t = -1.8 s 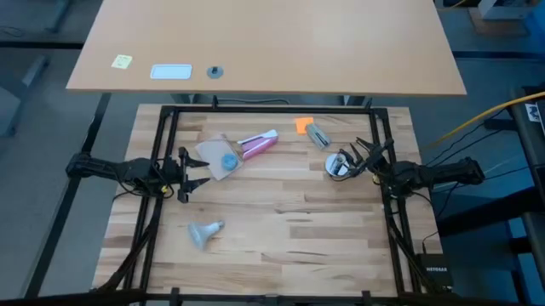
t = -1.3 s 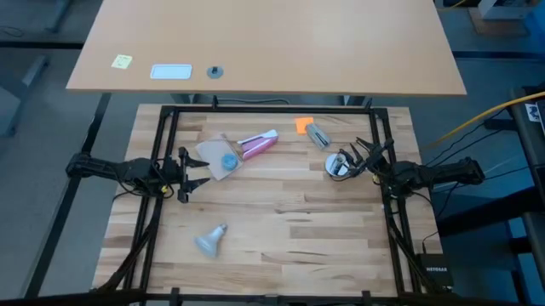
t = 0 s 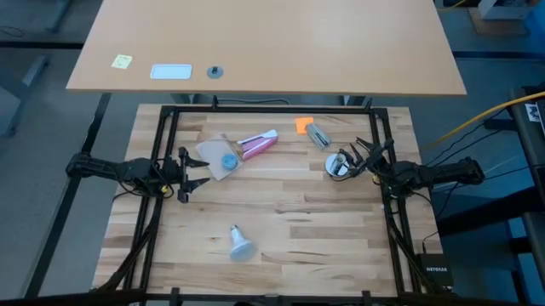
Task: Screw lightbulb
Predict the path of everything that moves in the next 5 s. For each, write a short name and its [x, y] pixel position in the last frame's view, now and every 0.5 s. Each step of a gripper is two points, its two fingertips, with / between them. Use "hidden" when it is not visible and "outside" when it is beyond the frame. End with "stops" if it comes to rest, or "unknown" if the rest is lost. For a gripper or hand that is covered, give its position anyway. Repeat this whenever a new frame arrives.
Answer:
white light bulb: [241, 246] [243, 245] [238, 246] [227, 247] [215, 246] [207, 241] [206, 240] [206, 239] [208, 240] [214, 244] [224, 247]
round chrome lamp socket with black cord: [337, 165] [337, 165] [337, 165] [337, 165] [337, 165] [337, 165] [337, 165] [337, 165] [336, 164] [325, 164] [288, 171]
robot's right gripper: [350, 145]/[356, 139] [350, 145]/[356, 139] [350, 145]/[356, 139] [351, 142]/[357, 137] [347, 146]/[352, 140] [344, 145]/[349, 139] [337, 155]/[342, 148] [334, 168]/[339, 162] [332, 168]/[335, 163] [321, 169]/[321, 168] [288, 173]/[288, 173]

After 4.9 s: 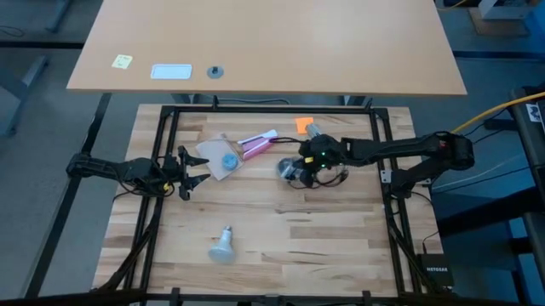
white light bulb: [222, 247] [229, 247] [236, 247] [229, 247] [222, 246] [215, 246] [214, 245] [213, 244] [214, 244] [221, 247] [227, 248]
round chrome lamp socket with black cord: [289, 169] [287, 179] [284, 188] stops
robot's left gripper: [209, 162]/[210, 175] [209, 162]/[210, 175] [209, 162]/[211, 175] [209, 161]/[210, 174] [203, 148]/[207, 157] [209, 164]/[206, 173] [209, 162]/[206, 162] [208, 159]/[204, 158] [221, 189]/[218, 198] [229, 211]/[224, 223] [219, 220]/[210, 232]
robot's right gripper: [291, 167]/[291, 167] [286, 192]/[286, 192] [282, 191]/[283, 188] [281, 195]/[283, 186] [278, 189]/[279, 179] [279, 192]/[279, 181] [279, 191]/[278, 179] [279, 182]/[279, 171] [278, 182]/[278, 171] [277, 193]/[275, 181] [278, 198]/[276, 186]

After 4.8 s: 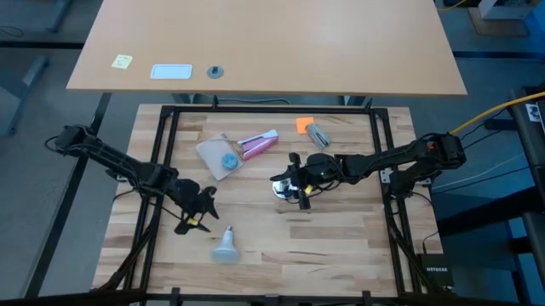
white light bulb: [225, 248] [231, 247] [231, 247] [232, 247] [238, 247] [258, 216] [279, 185] [286, 174] stops
robot's left gripper: [217, 219]/[209, 231] [228, 225]/[218, 235] [237, 234]/[226, 241] [239, 239]/[229, 245] [238, 237]/[232, 243] [255, 206]/[252, 214] [278, 179]/[278, 187] [287, 173]/[288, 180] [294, 169]/[296, 177] stops
robot's right gripper: [276, 193]/[275, 181] [279, 207]/[277, 195] [280, 212]/[278, 200] [279, 209]/[277, 197] [277, 202]/[277, 190] [292, 169]/[295, 157] [314, 155]/[319, 143] [310, 170]/[314, 159] [300, 173]/[305, 162] stops

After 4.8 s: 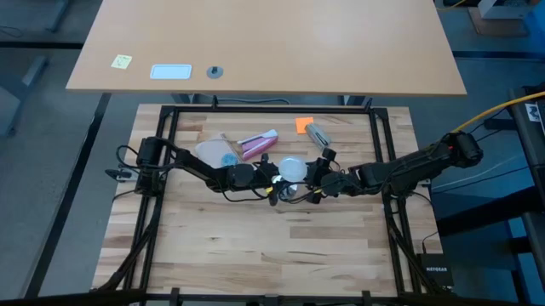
robot's right gripper: [299, 176]/[303, 165] [308, 165]/[312, 153] [308, 175]/[310, 163] [305, 171]/[309, 160] [306, 164]/[313, 154] [305, 166]/[311, 156] [304, 165]/[310, 155] [303, 167]/[309, 156] [305, 167]/[311, 158] [301, 169]/[308, 159] [301, 171]/[307, 162]

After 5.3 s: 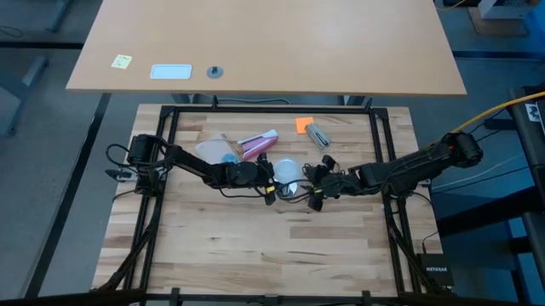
robot's right gripper: [300, 187]/[303, 177] [295, 206]/[296, 196] [294, 207]/[295, 197] [297, 204]/[298, 200] [303, 201]/[303, 200] [303, 206]/[304, 201] [296, 204]/[297, 196] [293, 209]/[293, 202] [294, 207]/[294, 206] [298, 209]/[298, 208] [311, 203]/[311, 203]

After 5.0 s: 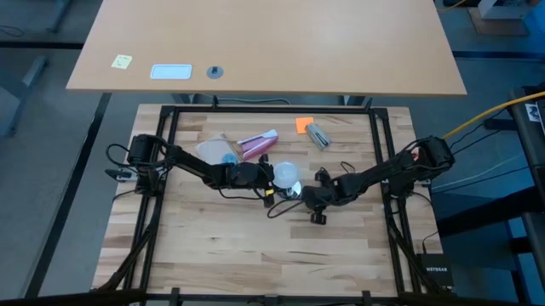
robot's right gripper: [311, 203]/[311, 203] [310, 190]/[310, 189] [303, 177]/[303, 175] [302, 178]/[302, 172] [306, 183]/[306, 177] [330, 180]/[330, 174] [346, 163]/[349, 156] [318, 189]/[320, 185] [301, 204]/[303, 199] [299, 201]/[300, 200] [299, 195]/[299, 194]

